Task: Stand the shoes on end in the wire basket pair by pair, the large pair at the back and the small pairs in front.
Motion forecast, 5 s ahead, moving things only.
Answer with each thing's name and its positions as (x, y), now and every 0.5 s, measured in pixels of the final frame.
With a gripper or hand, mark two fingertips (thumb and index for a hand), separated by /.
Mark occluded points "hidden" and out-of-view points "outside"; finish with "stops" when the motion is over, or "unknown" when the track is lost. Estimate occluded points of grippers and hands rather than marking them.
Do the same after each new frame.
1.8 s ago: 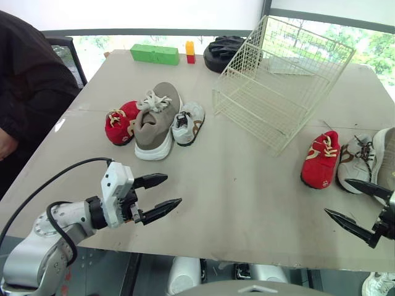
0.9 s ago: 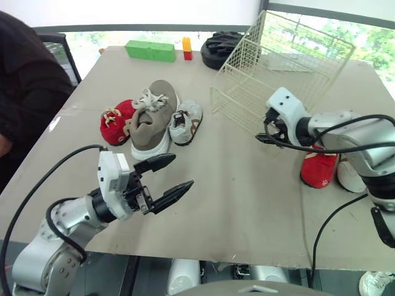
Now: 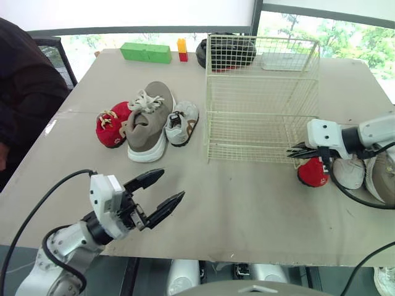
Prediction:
cream wire basket: (262, 99) (245, 99) (244, 99) (246, 99) (249, 99) (250, 99) (251, 99) (248, 98) (251, 100) stops
large taupe sneaker: (150, 122) (147, 123) (149, 123) (151, 122) (154, 121) (149, 126) (144, 130) (139, 134) (144, 132) (148, 131) (177, 109)
small white shoe: (350, 160) (346, 159) (349, 160) (351, 161) (353, 162) (354, 163) (354, 164) (352, 163) (355, 164) stops
left gripper: (165, 170)/(185, 192) (159, 171)/(180, 193) (157, 169)/(177, 194) (118, 146)/(142, 155) (121, 136)/(148, 139) (118, 100)/(142, 103) (116, 65)/(136, 67) (109, 75)/(131, 76) (113, 139)/(139, 145) (128, 143)/(145, 141) (153, 117)/(166, 121)
right gripper: (289, 149)/(287, 155) (270, 148)/(268, 155) (267, 132)/(265, 152) (260, 118)/(252, 166) (248, 131)/(243, 179) (256, 98)/(246, 147) (265, 66)/(249, 115) (264, 64)/(249, 114) (251, 110)/(246, 162) (251, 117)/(246, 170) (243, 92)/(237, 129)

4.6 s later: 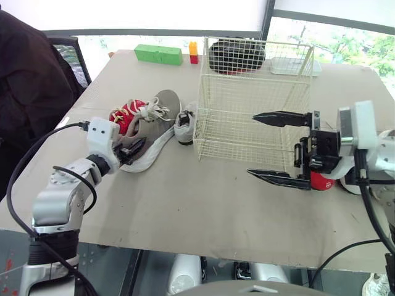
cream wire basket: (254, 102) (252, 99) (251, 97) (248, 96) (246, 95) stops
large taupe sneaker: (149, 131) (185, 104) (220, 76) (235, 70) (236, 74) (233, 66) (223, 50) (207, 27) (190, 43) (199, 32) (211, 16)
small white shoe: (189, 123) (186, 122) (183, 122) (181, 121) stops
small white shoe: (357, 165) (357, 164) (356, 163) (355, 161) (354, 159) stops
left gripper: (131, 142)/(146, 138) (159, 110)/(170, 117) (186, 79)/(195, 95) (202, 69)/(206, 89) (207, 71)/(209, 90) (197, 64)/(200, 79) (172, 45)/(178, 52) (188, 65)/(193, 66) (201, 56)/(209, 60) (194, 38)/(203, 44) (205, 13)/(210, 22)
right gripper: (252, 117)/(246, 170) (241, 85)/(235, 119) (230, 53)/(223, 68) (227, 49)/(227, 61) (237, 48)/(243, 81) (241, 37)/(247, 74) (237, 28)/(239, 50) (226, 14)/(223, 22) (218, 38)/(216, 47) (260, 35)/(238, 67) (295, 75)/(267, 107)

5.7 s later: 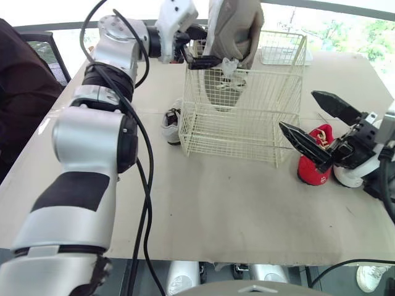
cream wire basket: (243, 95) (245, 95) (244, 99) (244, 99) (247, 95) (250, 92) (251, 93) (250, 99) (244, 100) (242, 100) (240, 100)
large taupe sneaker: (231, 43) (231, 53) (232, 56) (233, 56) (236, 49) (240, 42) (241, 40) (239, 44) (238, 50) (234, 53) (230, 55)
small white shoe: (350, 158) (351, 159) (349, 158) (350, 160) (352, 161) (355, 163) (358, 164) (363, 165) (359, 164) (356, 163) (355, 162)
left gripper: (209, 32)/(223, 60) (185, 9)/(197, 25) (243, 112)/(254, 133) (175, 51)/(204, 57) (191, 34)/(213, 39) (206, 18)/(221, 21) (216, 10)/(225, 14) (216, 15)/(224, 22) (216, 24)/(223, 31) (207, 38)/(220, 46) (195, 53)/(216, 63)
right gripper: (311, 92)/(279, 123) (328, 95)/(296, 113) (393, 103)/(364, 136) (360, 82)/(326, 126) (328, 74)/(292, 118) (297, 67)/(259, 110) (282, 79)/(246, 117) (292, 122)/(265, 149) (293, 133)/(269, 161) (288, 134)/(266, 167) (282, 135)/(261, 172)
human hand: outside outside outside outside outside outside (0, 144)/(0, 161) (0, 150)/(1, 170) (0, 151)/(0, 170) (0, 143)/(0, 161) (0, 133)/(0, 149)

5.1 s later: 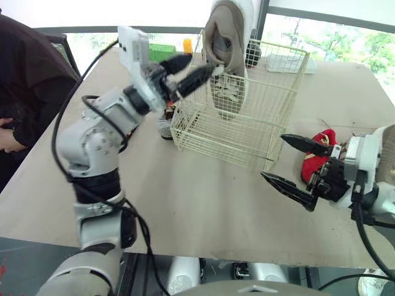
cream wire basket: (240, 100) (239, 102) (239, 101) (245, 102) (238, 101) (229, 100) (227, 100) (234, 100) (231, 100) stops
large taupe sneaker: (229, 55) (228, 56) (226, 55) (235, 54) (225, 54) (214, 55) (211, 54) (215, 53) (211, 54) stops
large taupe sneaker: (388, 165) (386, 165) (386, 165) (390, 166) (387, 163) (383, 108) (330, 36) (259, 14) (261, 29) (252, 47) (257, 57)
small white shoe: (172, 120) (170, 120) (169, 121) (173, 120) (168, 121) (161, 124) (160, 123) (163, 121) (160, 121) stops
small white shoe: (354, 162) (352, 162) (354, 162) (360, 164) (353, 161) (347, 156) (347, 154) (352, 157) (349, 156) stops
left gripper: (193, 56)/(215, 66) (230, 144)/(236, 174) (249, 150)/(254, 187) (252, 152)/(260, 190) (253, 149)/(261, 188) (253, 145)/(261, 182) (226, 133)/(241, 162) (184, 121)/(205, 143) (180, 121)/(201, 145) (180, 120)/(201, 142) (183, 126)/(202, 149)
right gripper: (280, 136)/(260, 173) (394, 128)/(367, 150) (394, 145)/(389, 160) outside outside outside outside (277, 6)/(270, 13) (278, 27)/(269, 37) (266, 59)/(255, 67) (275, 84)/(255, 118)
human hand: (0, 131)/(0, 147) (0, 131)/(0, 147) (0, 128)/(0, 147) (0, 128)/(0, 144) (0, 137)/(0, 155) (0, 146)/(0, 164) (0, 146)/(0, 163) (0, 139)/(0, 157) (0, 142)/(0, 160) stops

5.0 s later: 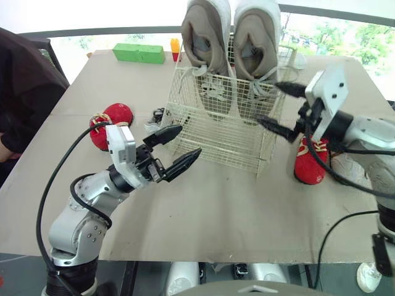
cream wire basket: (230, 100) (231, 100) (238, 93) (244, 88) (246, 88) stops
large taupe sneaker: (209, 54) (210, 54) (213, 49) (216, 46) stops
large taupe sneaker: (257, 57) (256, 57) (256, 50) (258, 45) stops
small white shoe: (159, 121) (160, 121) (166, 121) (171, 121) (174, 120) (134, 64) (163, 63) (208, 97) (214, 101) (213, 92) (223, 81)
small white shoe: (347, 156) (347, 156) (348, 157) (350, 158) (353, 159) stops
left gripper: (183, 126)/(202, 149) (183, 132)/(201, 154) (164, 134)/(184, 153) (154, 130)/(173, 144) (162, 118)/(175, 126) (118, 66)/(128, 73) (143, 65)/(148, 75) (191, 93)/(192, 107) (207, 109)/(210, 117) (216, 112)/(224, 113) (221, 90)/(228, 93)
right gripper: (275, 84)/(255, 118) (254, 149)/(249, 158) (269, 149)/(267, 154) (279, 137)/(273, 151) (265, 130)/(254, 169) (261, 109)/(246, 155) (255, 39)/(234, 91) (239, 52)/(229, 90) (229, 91)/(227, 109) (229, 95)/(225, 101) (242, 91)/(235, 97)
human hand: (0, 143)/(0, 160) (0, 141)/(0, 158) (0, 138)/(0, 156) (0, 136)/(0, 154) (0, 134)/(0, 153) (0, 136)/(0, 154) (0, 133)/(0, 151) stops

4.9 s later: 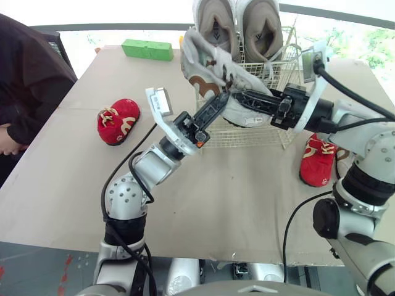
cream wire basket: (247, 87) (246, 87) (244, 87) (244, 88) (246, 88) (251, 88) (258, 89) (248, 88) (250, 88) (251, 89) (254, 89)
large taupe sneaker: (219, 45) (218, 45) (216, 45) (215, 45) (218, 46) (224, 46) (231, 46) (220, 46) (221, 46) (223, 46) (225, 46)
large taupe sneaker: (261, 44) (260, 44) (258, 44) (257, 44) (260, 45) (266, 45) (272, 46) (262, 45) (263, 45) (264, 46) (267, 46)
small white shoe: (223, 81) (224, 84) (224, 87) (224, 90) (227, 90) (231, 91) (237, 91) (229, 90) (230, 90) (231, 92) (233, 92)
small white shoe: (353, 160) (352, 159) (352, 159) (352, 159) (353, 160) (358, 161) (374, 128) (326, 50) (288, 64) (285, 89) (288, 90)
left gripper: (223, 91)/(230, 93) (214, 84)/(222, 94) (204, 77)/(214, 94) (202, 78)/(213, 101) (228, 109)/(240, 135) (249, 135)/(260, 164) (242, 139)/(253, 168) (226, 132)/(241, 157) (215, 123)/(232, 147) (207, 119)/(226, 140) (195, 111)/(216, 126)
right gripper: (237, 90)/(231, 94) (261, 96)/(248, 111) (286, 101)/(264, 129) (313, 110)/(284, 145) (354, 128)/(324, 153) (384, 145)/(359, 160) (375, 152)/(371, 161) (301, 46)/(293, 51) (301, 61)/(288, 69) (303, 89)/(283, 103) (306, 114)/(286, 139)

